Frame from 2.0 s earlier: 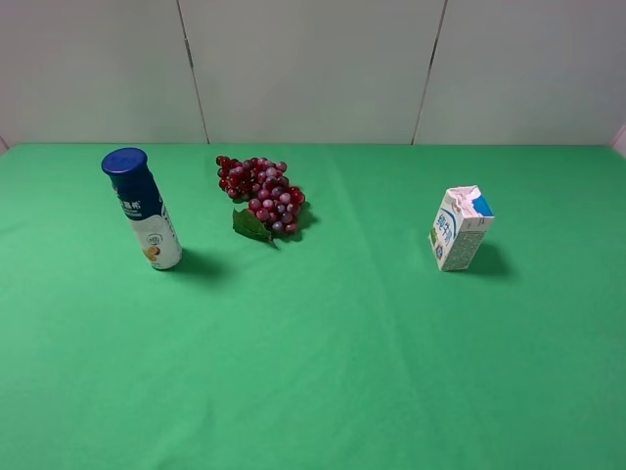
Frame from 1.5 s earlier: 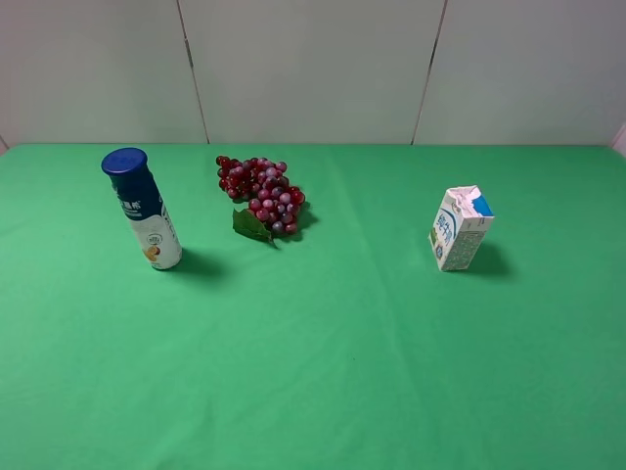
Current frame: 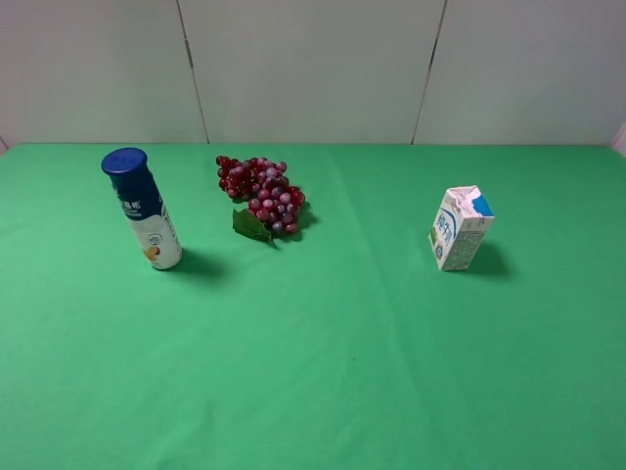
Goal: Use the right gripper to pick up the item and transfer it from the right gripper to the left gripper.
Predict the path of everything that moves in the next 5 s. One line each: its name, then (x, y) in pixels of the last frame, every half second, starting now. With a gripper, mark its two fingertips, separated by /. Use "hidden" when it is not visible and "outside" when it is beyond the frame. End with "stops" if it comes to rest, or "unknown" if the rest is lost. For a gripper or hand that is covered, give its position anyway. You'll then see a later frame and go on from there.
white milk carton: (461, 228) (461, 228) (461, 228) (461, 228) (461, 228) (461, 228) (461, 228) (459, 228) (456, 229) (456, 228) (458, 188)
right gripper: outside outside (495, 111)/(588, 95) (463, 153)/(545, 137) (444, 187)/(517, 168) (437, 208)/(506, 187) (430, 227)/(495, 205) (432, 234)/(485, 214) (443, 230)/(475, 213) (445, 228)/(474, 211) (446, 187)/(479, 175)

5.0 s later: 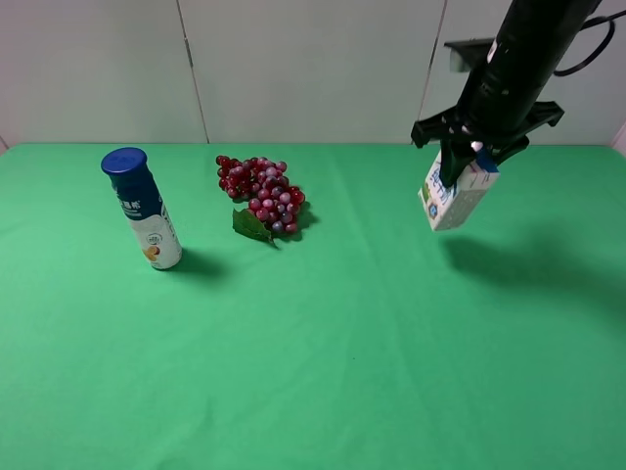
white milk carton: (458, 185) (450, 163) (425, 150) (407, 146) (391, 147) (361, 150) (333, 151) (321, 142) (314, 131) (282, 107) (254, 111)
left gripper: outside outside outside outside outside outside outside (75, 194)/(43, 200) (147, 146)/(110, 161) (181, 122)/(154, 138) (201, 108)/(177, 127)
right gripper: (446, 184)/(479, 172) (438, 159)/(475, 146) (415, 144)/(451, 137) (398, 140)/(433, 134) (386, 142)/(418, 136) (363, 144)/(391, 141) (342, 144)/(366, 143) (332, 135)/(354, 135) (326, 124)/(347, 126) (295, 99)/(317, 104) (267, 103)/(290, 108)

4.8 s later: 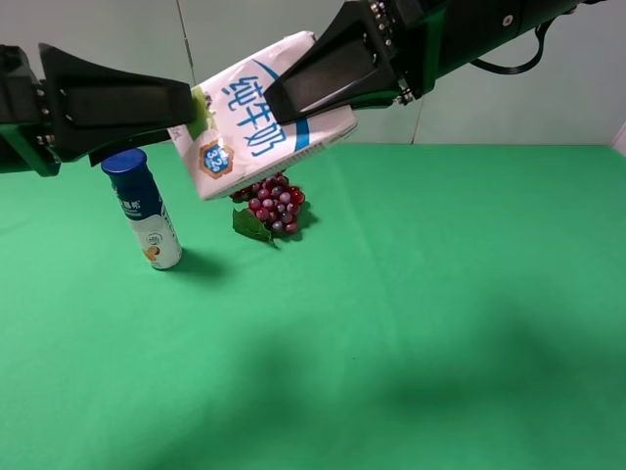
white milk carton: (260, 117) (244, 103) (241, 99) (241, 98) (242, 103) (246, 119) (251, 135) stops
left gripper: (192, 103)/(170, 125) (215, 117)/(188, 130) (218, 121)/(197, 129) (216, 123)/(203, 127) (216, 126)/(206, 129) (217, 132)/(206, 134) (218, 138)/(207, 139) stops
right gripper: (272, 109)/(295, 113) (261, 95)/(282, 100) (258, 91)/(280, 97) (258, 90)/(280, 96) (262, 91)/(286, 96) (275, 91)/(311, 90) (289, 91)/(336, 85) (394, 35)/(452, 22) (533, 58)/(585, 50) outside outside

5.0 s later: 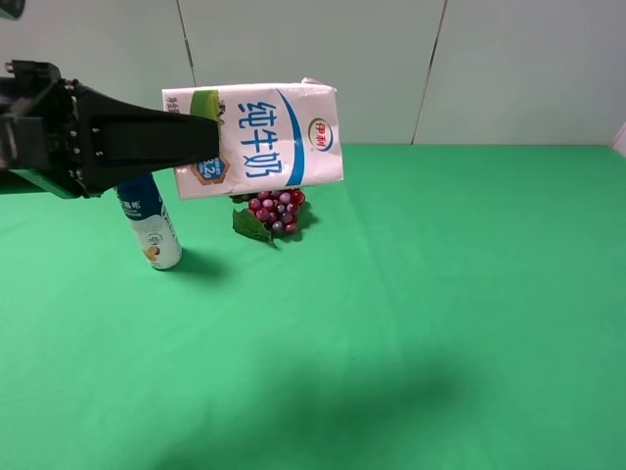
white milk carton: (253, 139) (253, 139) (253, 138) (248, 124) (226, 66) (196, 49) (161, 59) (109, 53) (58, 62) (53, 145) (55, 205)
left gripper: (218, 139)/(207, 140) (218, 139)/(207, 140) (218, 138)/(207, 139) (217, 124)/(204, 125) (206, 66)/(189, 68) (185, 48)/(164, 49) (156, 57)/(132, 55) (112, 52)/(85, 49) (74, 62)/(43, 59) (61, 144)/(36, 138) (65, 204)/(39, 196)

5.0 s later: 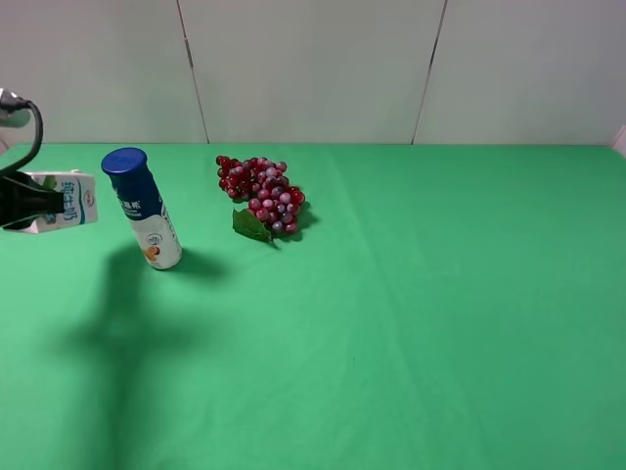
white milk carton: (55, 202) (62, 243) (67, 243) (69, 246) (71, 280) (71, 295) stops
left gripper: (64, 202)/(38, 194) (78, 230)/(51, 222) (81, 227)/(54, 221) (81, 224)/(55, 217) (89, 231)/(67, 211) (92, 228)/(71, 205) (73, 182)/(46, 161) (53, 122)/(20, 98) (41, 80)/(4, 55) (43, 80)/(6, 54) (51, 77)/(11, 51)

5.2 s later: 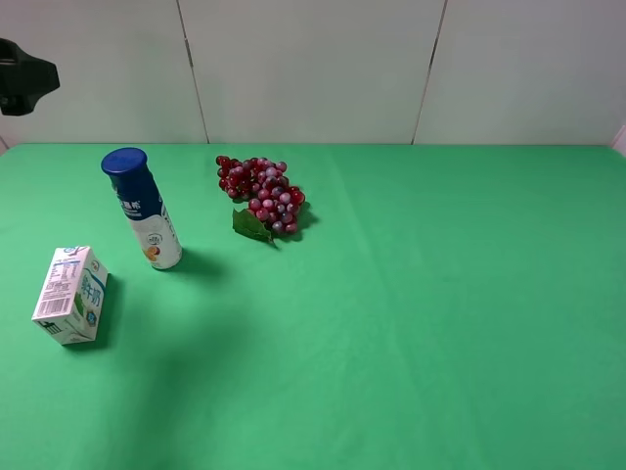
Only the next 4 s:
left gripper: (58, 75)/(15, 48) (24, 42)/(1, 30) outside outside outside outside outside outside outside

